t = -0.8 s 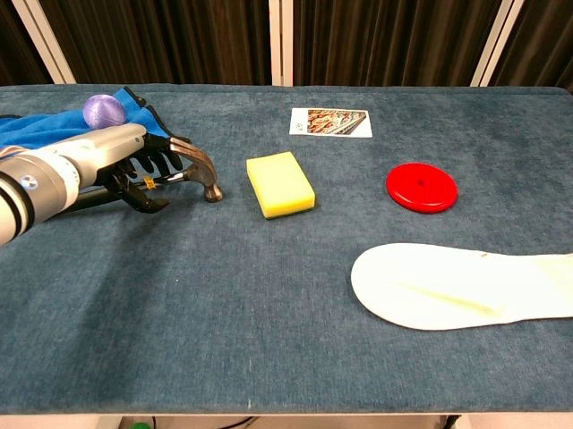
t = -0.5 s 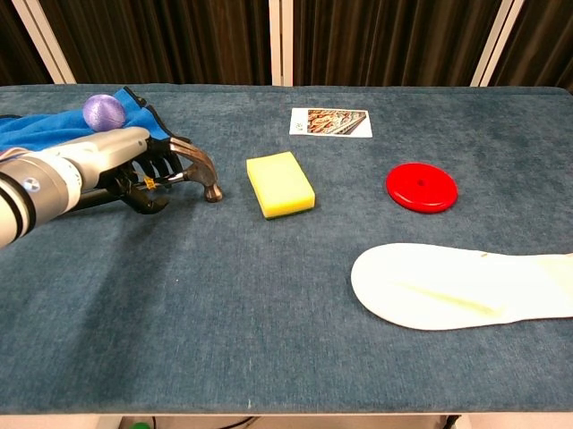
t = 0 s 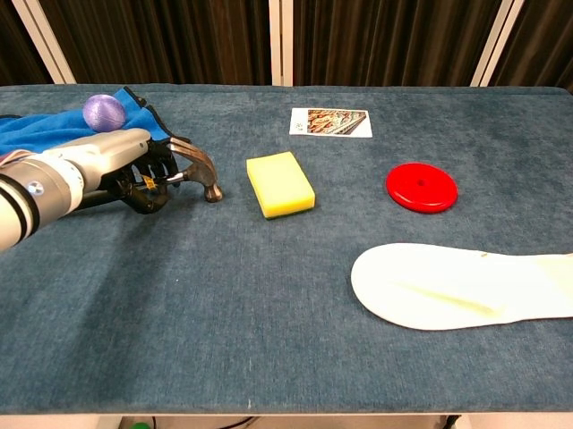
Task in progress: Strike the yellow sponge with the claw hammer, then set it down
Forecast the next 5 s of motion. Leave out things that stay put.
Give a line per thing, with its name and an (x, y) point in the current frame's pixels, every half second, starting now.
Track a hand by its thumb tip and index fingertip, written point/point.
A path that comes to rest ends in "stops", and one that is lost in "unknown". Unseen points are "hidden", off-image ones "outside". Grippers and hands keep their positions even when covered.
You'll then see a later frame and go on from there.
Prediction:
claw hammer: (143, 185) (143, 185) (142, 182) (139, 167) (142, 126) (196, 106) (207, 108) (215, 127) (203, 134) (156, 121) (143, 155)
five-fingered robot hand: (165, 198)/(176, 185) (162, 192)/(175, 189) (159, 188)/(171, 190) (156, 176)/(168, 179) (162, 133)/(176, 139) (213, 113)/(229, 121) (224, 115)/(239, 124) (233, 135)/(246, 145) (221, 142)/(233, 151) (174, 127)/(187, 135) (165, 159)/(181, 159)

